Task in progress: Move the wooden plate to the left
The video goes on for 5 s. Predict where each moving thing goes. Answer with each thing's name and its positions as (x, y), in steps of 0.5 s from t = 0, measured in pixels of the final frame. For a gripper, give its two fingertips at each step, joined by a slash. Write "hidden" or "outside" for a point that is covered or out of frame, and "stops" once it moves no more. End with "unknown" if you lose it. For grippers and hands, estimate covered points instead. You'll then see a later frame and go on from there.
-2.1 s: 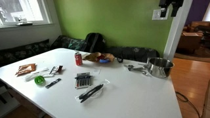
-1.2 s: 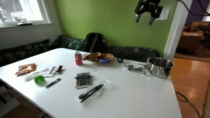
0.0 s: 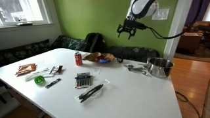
gripper: (128, 39)/(119, 37) (125, 48)/(117, 47) (125, 49)/(117, 48) (123, 51)/(115, 50) (125, 55)/(118, 54) (120, 55)/(113, 53) (118, 57)/(112, 53) (117, 57)/(112, 53) (117, 59)/(112, 56) (114, 60)/(112, 58) (112, 59)/(110, 57)

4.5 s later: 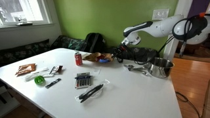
wooden plate: (99, 58) (98, 57) (98, 57) (98, 55) (102, 50) (109, 47) (116, 53) (118, 60) (123, 63) (130, 69) (136, 77)
red toy car: (101, 58) (100, 57) (99, 57) (99, 55) (102, 49) (108, 46) (114, 52) (114, 60) (120, 64) (127, 70) (134, 77)
blue tape roll: (104, 61) (103, 60) (103, 59) (103, 57) (107, 51) (116, 47) (124, 51) (123, 58) (127, 62) (132, 66) (136, 71)
gripper: (113, 59)/(112, 58) (112, 59)/(110, 57) (111, 57)/(111, 57) (111, 55)/(111, 54) (114, 49)/(114, 49) (122, 43)/(122, 42) (124, 45)/(124, 45) (123, 52)/(123, 51) (125, 52)/(125, 52) (127, 57)/(127, 56) (126, 61)/(126, 61)

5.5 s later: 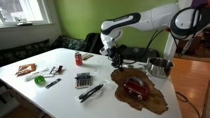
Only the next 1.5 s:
wooden plate: (138, 90) (137, 98) (135, 105) (135, 108)
red toy car: (136, 89) (136, 98) (135, 106) (134, 109)
blue tape roll: (135, 83) (135, 90) (134, 97) (134, 100)
gripper: (122, 72)/(123, 71) (121, 80)/(122, 80) (119, 84)/(120, 84) (118, 87)/(120, 86)

